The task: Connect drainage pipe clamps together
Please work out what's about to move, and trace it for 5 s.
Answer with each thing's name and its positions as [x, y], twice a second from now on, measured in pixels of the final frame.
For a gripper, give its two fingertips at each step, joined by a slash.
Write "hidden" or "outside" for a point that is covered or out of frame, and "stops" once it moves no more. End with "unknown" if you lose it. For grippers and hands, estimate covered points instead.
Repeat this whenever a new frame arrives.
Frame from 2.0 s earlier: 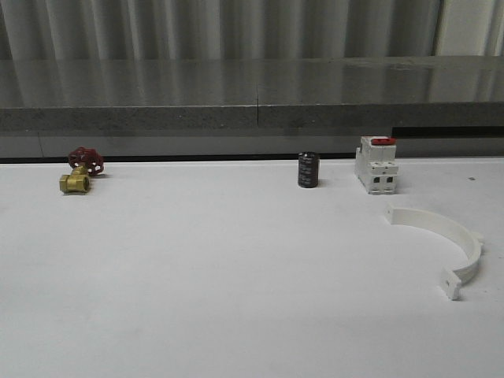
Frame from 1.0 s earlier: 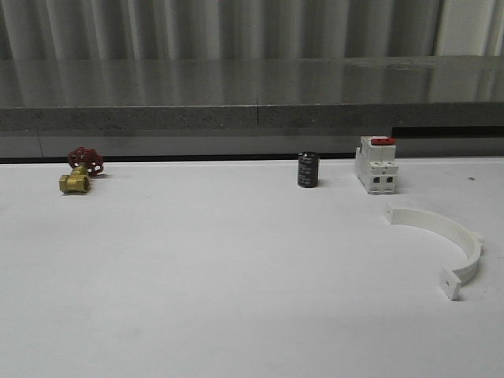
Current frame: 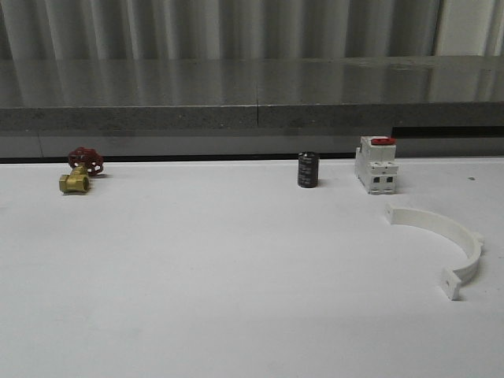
white half-ring pipe clamp: hidden hidden hidden hidden hidden hidden [116, 159] [157, 192] [178, 232] [179, 242] [181, 246]
robot's left gripper: outside outside outside outside outside outside [40, 165]/[53, 162] [142, 232]/[156, 230] [144, 242]/[157, 240] [138, 249]/[161, 245] [134, 197]/[190, 189]

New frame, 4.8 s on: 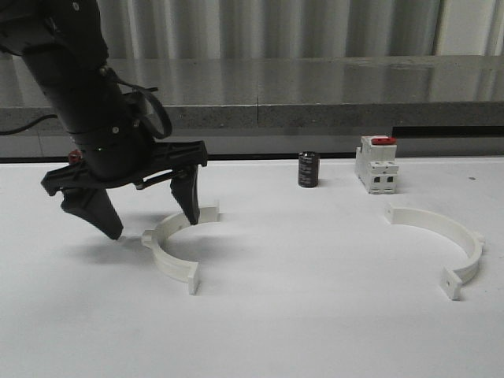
white half-ring pipe clamp: [436, 250] [436, 250] [436, 250] [436, 250] [436, 250] [436, 250] [436, 250] [436, 250] [436, 250] [436, 250] [417, 239]
robot's left gripper: [128, 237]/[185, 228] [90, 104]/[147, 98] outside outside outside stops
robot's right gripper: outside outside outside outside outside outside outside outside [462, 238]/outside [470, 252]/[490, 252] [466, 250]/[485, 251]

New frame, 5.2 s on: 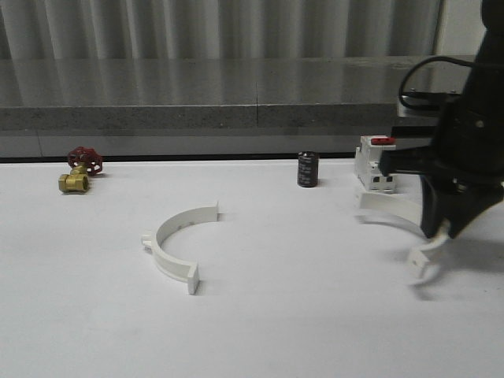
white half-ring pipe clamp: [405, 232] [299, 202] [259, 225] [254, 242] [243, 244] [237, 243] stops
robot's right gripper: [430, 234]/[449, 236] [318, 204]/[337, 206] [274, 225]/[293, 226] [272, 241]/[290, 243] [261, 248]/[280, 251] [257, 248]/[276, 251] [241, 246]/[283, 252] [261, 141]/[303, 144] [438, 28]/[487, 31] outside outside

